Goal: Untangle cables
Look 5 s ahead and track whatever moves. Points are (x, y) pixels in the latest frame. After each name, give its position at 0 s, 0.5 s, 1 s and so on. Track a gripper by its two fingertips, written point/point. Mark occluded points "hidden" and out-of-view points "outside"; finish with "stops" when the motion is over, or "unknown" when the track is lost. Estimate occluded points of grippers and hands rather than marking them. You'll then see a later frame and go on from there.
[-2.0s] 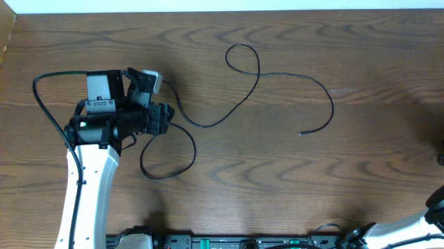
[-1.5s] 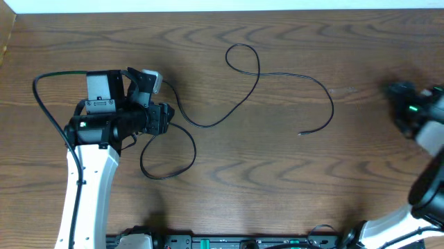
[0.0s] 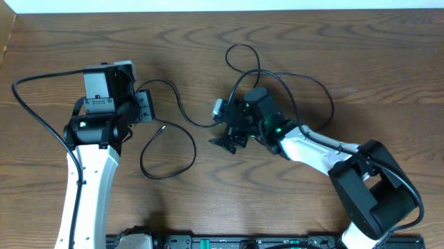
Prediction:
black cable: (223, 111) (223, 111) (223, 111) (223, 111) (221, 112) (223, 113) (233, 112) (275, 102) (328, 96) (367, 101) (398, 106)
robot's left gripper: (129, 101)/(149, 99) (134, 101)/(157, 98) stops
robot's right gripper: (210, 140)/(221, 111) (203, 144)/(213, 116) (201, 144)/(213, 120) (192, 144)/(201, 118) (180, 154)/(185, 131) (189, 136)/(189, 136) (199, 137)/(199, 137) (280, 74)/(280, 74) outside outside (420, 80)/(443, 110)

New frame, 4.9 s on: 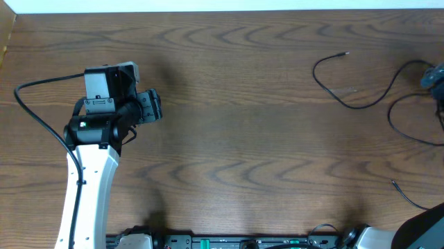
black cable: (398, 106) (398, 106) (400, 104) (408, 102) (425, 107) (427, 116) stops
robot's right gripper: (429, 73)/outside (374, 77)/(388, 109) (321, 94)/(353, 93) (341, 93)/(341, 93) outside outside (437, 87)/outside (369, 114)/(386, 144) (376, 145)/(394, 173) (385, 176)/(385, 176) (371, 184)/(371, 184)

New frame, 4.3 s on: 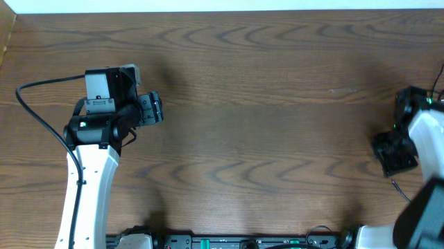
black cable: (427, 116) (427, 116) (427, 116) (428, 113) (428, 110) (429, 108) (430, 108) (430, 108) (431, 107) (432, 105) (432, 103)
robot's right gripper: (382, 161)/(389, 175) (377, 183)/(377, 183) (373, 186)/(373, 186) (399, 194)/(399, 194) (439, 185)/(439, 185) outside (438, 146)/(436, 150) (385, 125)/(385, 125) (408, 125)/(408, 125) (419, 124)/(419, 124) outside

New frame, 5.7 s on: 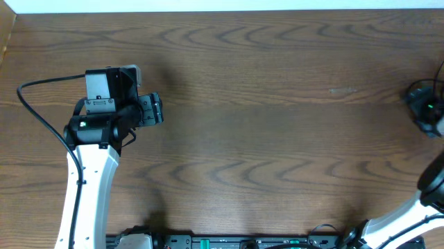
robot's left gripper: (134, 106)/(160, 103) (134, 106)/(160, 104) (134, 105)/(160, 103) (134, 105)/(160, 103) (134, 104)/(160, 102) (133, 103)/(160, 102) (134, 104)/(160, 103) (134, 104)/(160, 103) (137, 102)/(163, 102) (138, 109)/(163, 103) (148, 104)/(173, 103)
robot's right gripper: (410, 94)/(428, 119) (366, 67)/(397, 87) (372, 80)/(408, 96) (385, 157)/(443, 151) (369, 154)/(426, 148) (359, 160)/(423, 143) (336, 140)/(379, 126) (339, 136)/(374, 138) (344, 136)/(379, 141) stops

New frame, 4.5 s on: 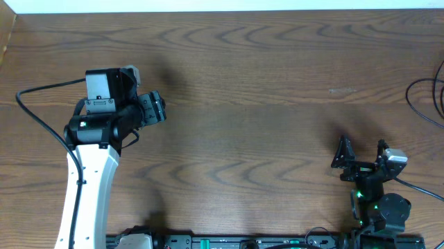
robot's left gripper: (138, 109)/(163, 103) (148, 104)/(173, 103) (174, 106)/(197, 113) (163, 124)/(189, 135) (154, 127)/(183, 139) (144, 130)/(174, 138) (138, 135)/(167, 138) (140, 141)/(167, 143) stops

